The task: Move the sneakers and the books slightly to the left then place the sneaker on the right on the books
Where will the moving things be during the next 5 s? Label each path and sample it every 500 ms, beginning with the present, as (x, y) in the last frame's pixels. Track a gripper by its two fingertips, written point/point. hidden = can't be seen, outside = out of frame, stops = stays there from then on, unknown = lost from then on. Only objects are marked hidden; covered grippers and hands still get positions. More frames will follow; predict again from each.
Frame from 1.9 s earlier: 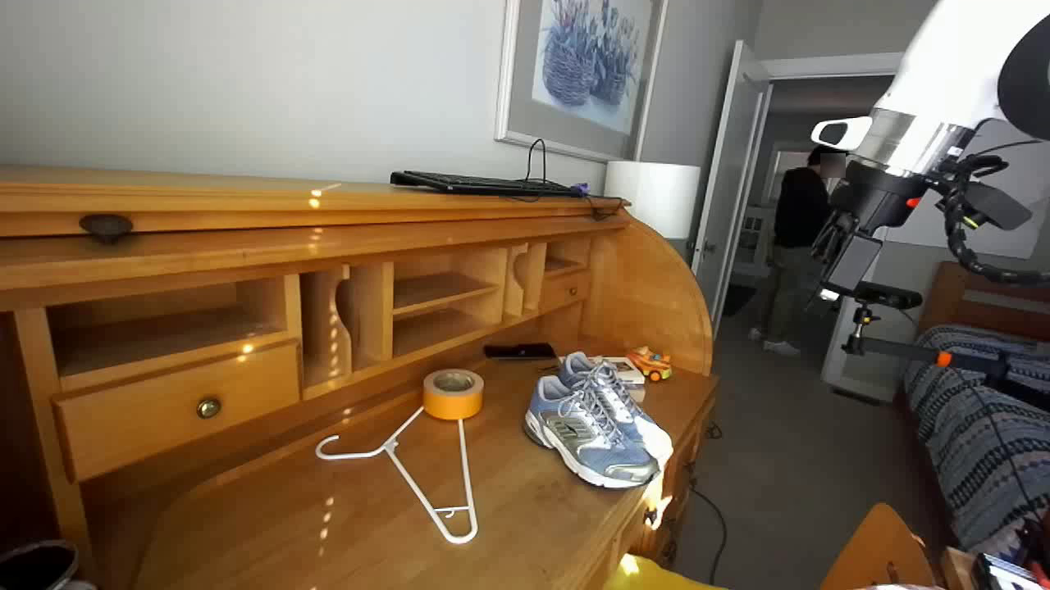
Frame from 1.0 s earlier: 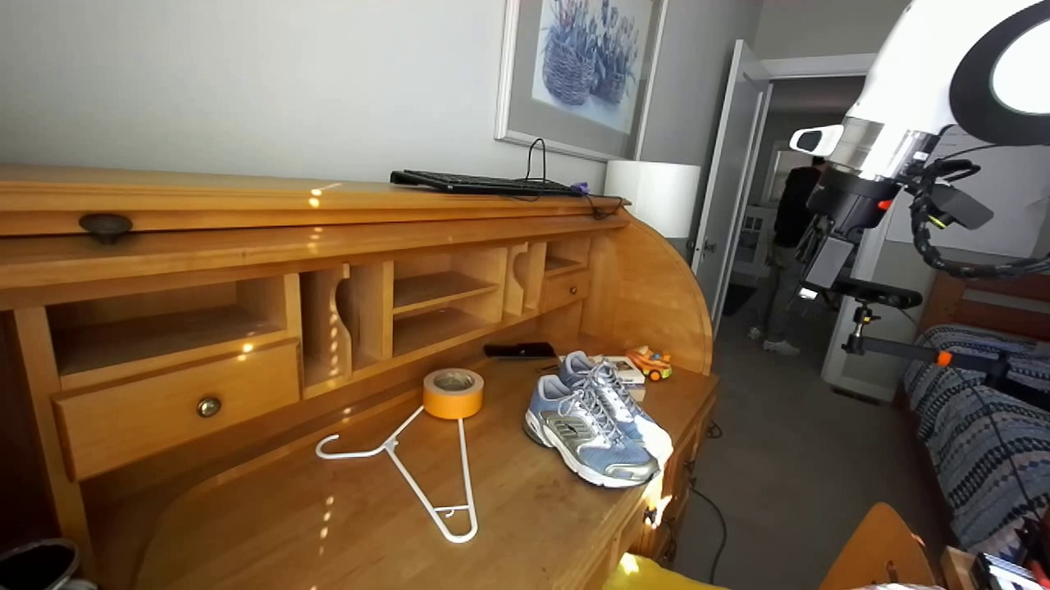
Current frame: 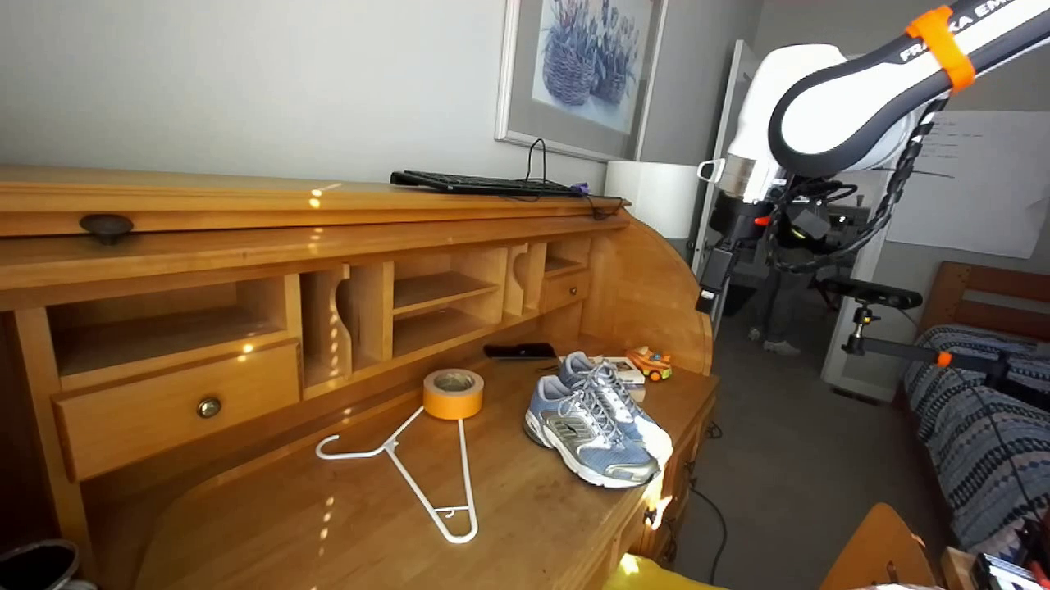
gripper: (714, 293)/(704, 311) (708, 295)/(695, 313) (695, 294)/(678, 311) (660, 306)/(640, 320) (632, 318)/(612, 335) (609, 336)/(593, 356) (598, 350)/(583, 372) (587, 356)/(571, 378) (581, 374)/(567, 391) (579, 397)/(574, 402) (567, 406)/(563, 409)

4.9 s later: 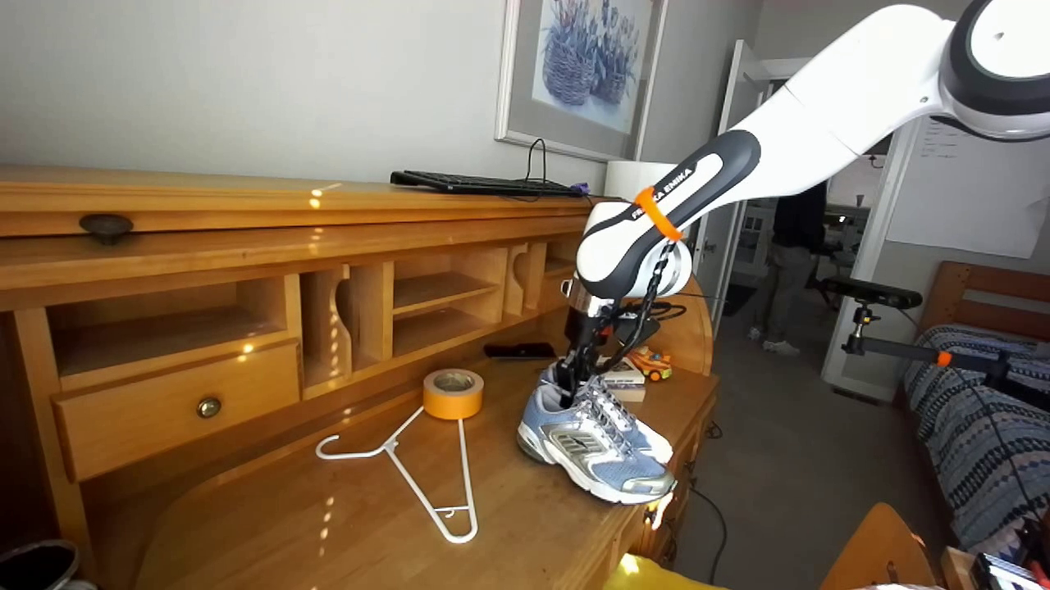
blue and silver sneaker: (591, 447) (570, 448) (553, 461) (540, 472) stops
blue and silver sneaker: (600, 416) (583, 418) (572, 425) (563, 431) stops
gripper: (571, 405)/(568, 408) (552, 404)/(548, 406) (536, 396)/(523, 403) (572, 351)/(541, 360) (620, 331)/(589, 338) (652, 323)/(622, 329) (650, 324)/(632, 328) (655, 319)/(626, 324) (645, 323)/(615, 329) (628, 334)/(607, 340) (611, 341)/(607, 342)

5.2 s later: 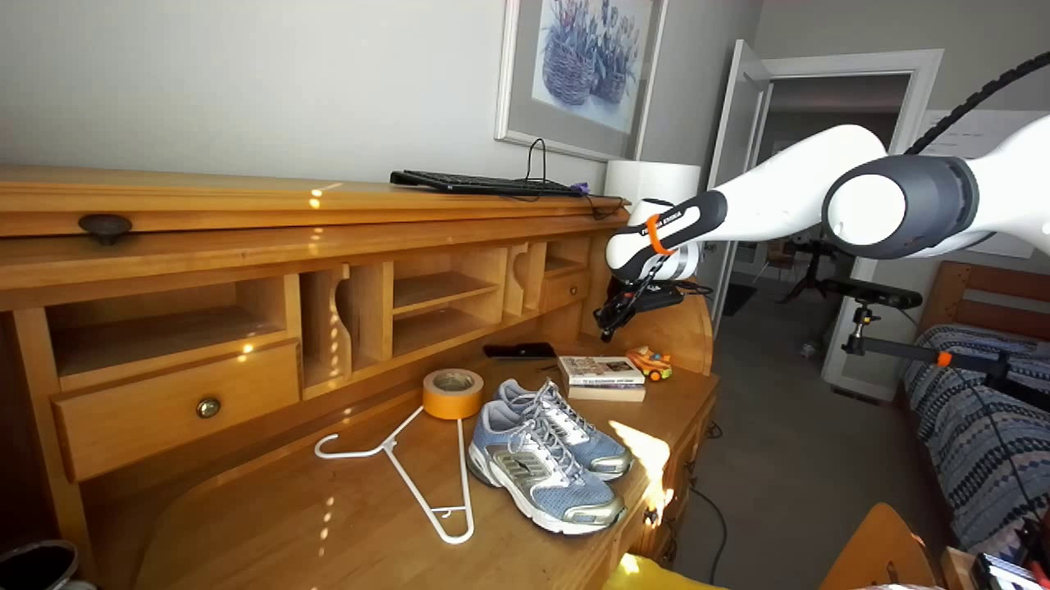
stack of paperback books: (602, 377) (602, 377) (602, 377) (603, 379) (603, 384) (604, 385) (604, 385) (599, 389) (594, 396) stops
gripper: (607, 341)/(607, 341) (599, 348)/(599, 348) (596, 353)/(596, 353) (599, 364)/(598, 364) (607, 374)/(606, 374) (606, 370)/(606, 370) (609, 369)/(609, 369) (615, 383)/(615, 383) (615, 391)/(615, 391) (617, 400)/(617, 400) (619, 376)/(601, 375)

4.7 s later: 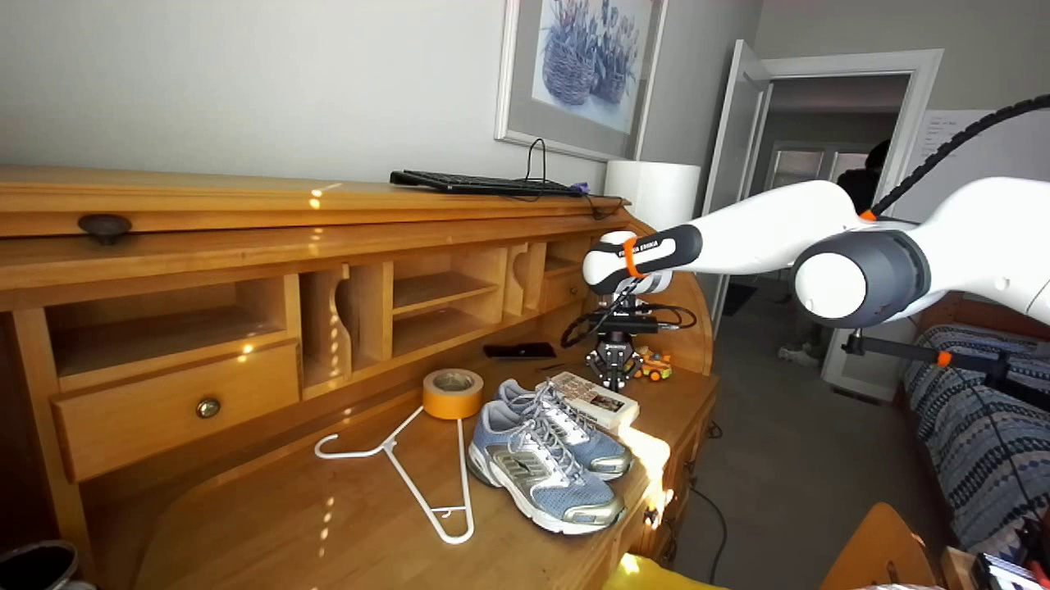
blue and silver sneaker: (563, 431) (563, 431) (563, 431) (563, 431) (563, 431) (563, 431) (566, 431) (570, 431) (575, 424) (573, 414) (577, 406)
gripper: (618, 399)/(615, 399) (619, 363)/(594, 363) (603, 340)/(569, 344) (577, 345)/(547, 352) (572, 353)/(545, 362) (570, 370)/(542, 383) (562, 387)/(540, 401) (561, 396)/(554, 401) (567, 387)/(565, 389) (567, 377)/(565, 378) (573, 369)/(571, 370)

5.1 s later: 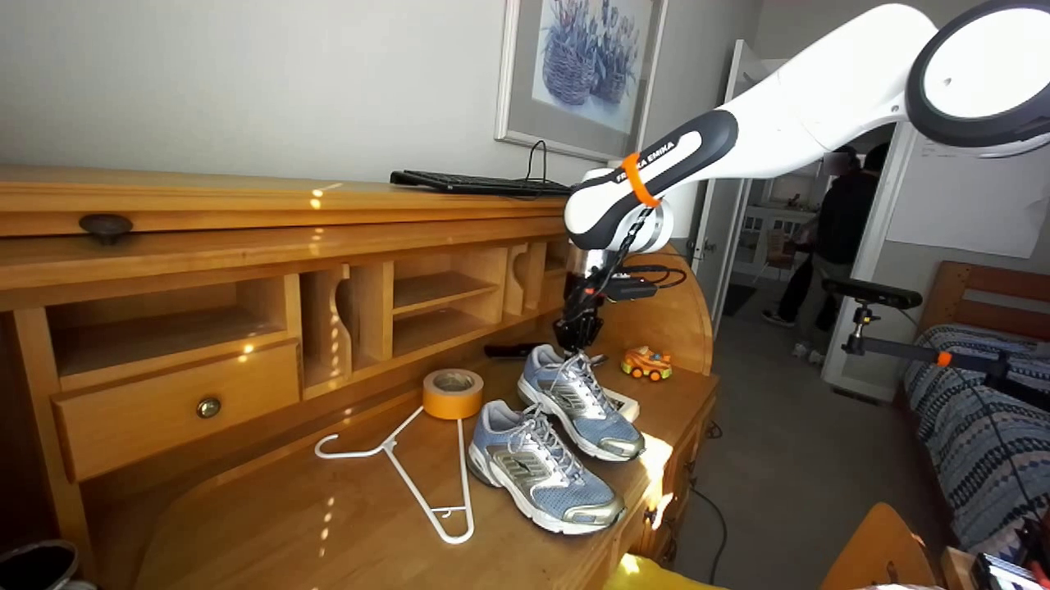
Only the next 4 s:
blue and silver sneaker: (577, 405) (584, 401) (591, 384) stops
gripper: (574, 369)/(572, 370) (581, 366)/(579, 367) (586, 350)/(584, 350) (598, 344)/(597, 345) (600, 345)/(598, 346) (598, 343)/(588, 347) (605, 325)/(583, 332) (616, 324)/(590, 330) (631, 326)/(604, 332)

